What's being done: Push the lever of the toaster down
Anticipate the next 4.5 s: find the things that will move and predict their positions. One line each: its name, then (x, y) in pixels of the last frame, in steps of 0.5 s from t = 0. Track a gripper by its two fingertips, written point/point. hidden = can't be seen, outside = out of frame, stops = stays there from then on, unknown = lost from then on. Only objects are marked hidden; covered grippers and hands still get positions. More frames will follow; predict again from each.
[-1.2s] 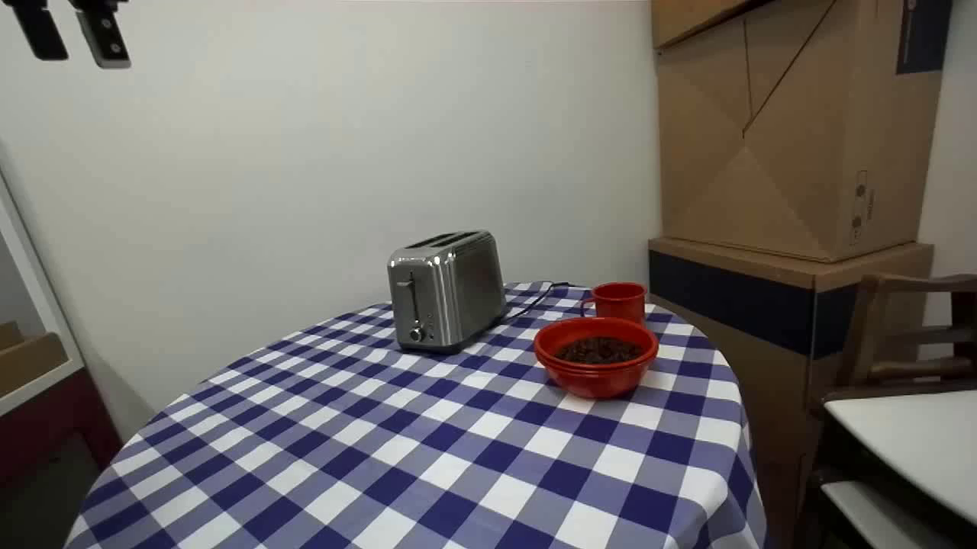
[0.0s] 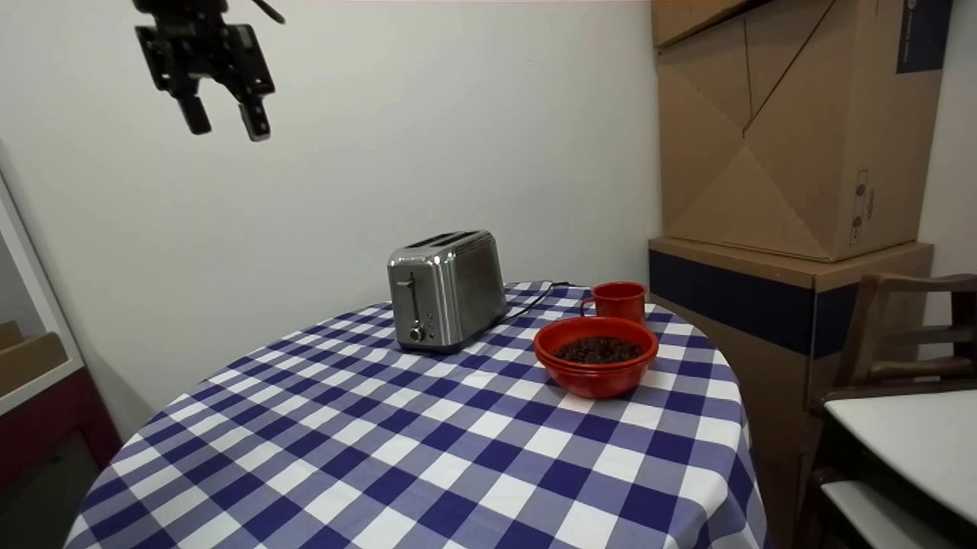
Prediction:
toaster lever: (405, 284) (405, 284) (405, 284) (405, 284) (405, 286) (409, 303) (412, 317) stops
robot gripper: (201, 131)/(259, 137) (313, 209)/(349, 210) (377, 235)/(385, 233) (388, 252)/(394, 250) (398, 270)/(404, 267) (406, 295)/(413, 291) (414, 315)/(420, 312) (402, 310)/(412, 309) (344, 286)/(373, 291) (304, 233)/(352, 233)

